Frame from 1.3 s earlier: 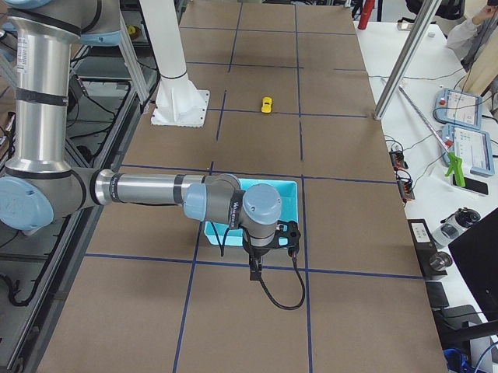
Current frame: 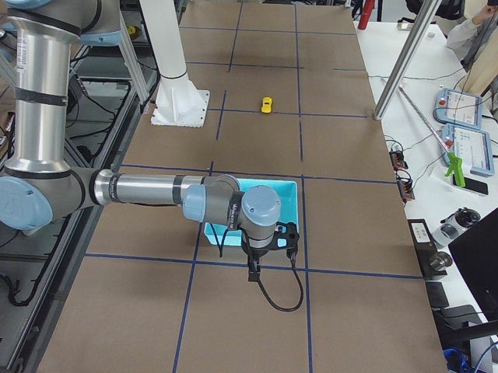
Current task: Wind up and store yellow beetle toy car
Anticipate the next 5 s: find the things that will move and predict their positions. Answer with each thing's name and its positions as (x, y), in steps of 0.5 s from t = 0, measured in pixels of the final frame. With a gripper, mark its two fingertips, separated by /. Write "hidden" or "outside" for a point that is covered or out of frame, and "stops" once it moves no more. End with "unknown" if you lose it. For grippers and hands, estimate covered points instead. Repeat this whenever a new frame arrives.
robot's left gripper: outside/(277, 1) outside/(277, 1) outside/(277, 1) outside/(278, 0) outside/(277, 5) (288, 15)/(281, 23) (283, 53)/(268, 57) (267, 80)/(250, 80) (263, 91)/(246, 90) (270, 95)/(254, 95) (273, 101)/(257, 100)

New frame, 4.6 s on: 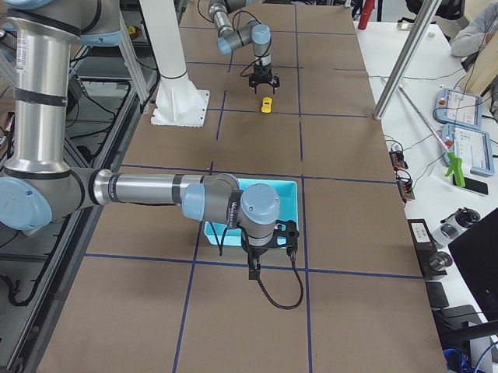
robot's left gripper: (271, 96)/(255, 96) (273, 102)/(257, 101) (273, 105)/(257, 105) (271, 108)/(255, 107) (270, 109)/(254, 108) (268, 109)/(254, 108) (268, 107)/(257, 106) (268, 105)/(260, 105) stops
robot's right gripper: (254, 244)/(253, 273) (254, 244)/(253, 273) (253, 244)/(253, 273) (253, 244)/(253, 273) (254, 243)/(254, 272) (254, 242)/(254, 271) (254, 242)/(254, 271) (253, 243)/(252, 272) (253, 243)/(253, 272) (256, 239)/(256, 267) (259, 232)/(260, 260)

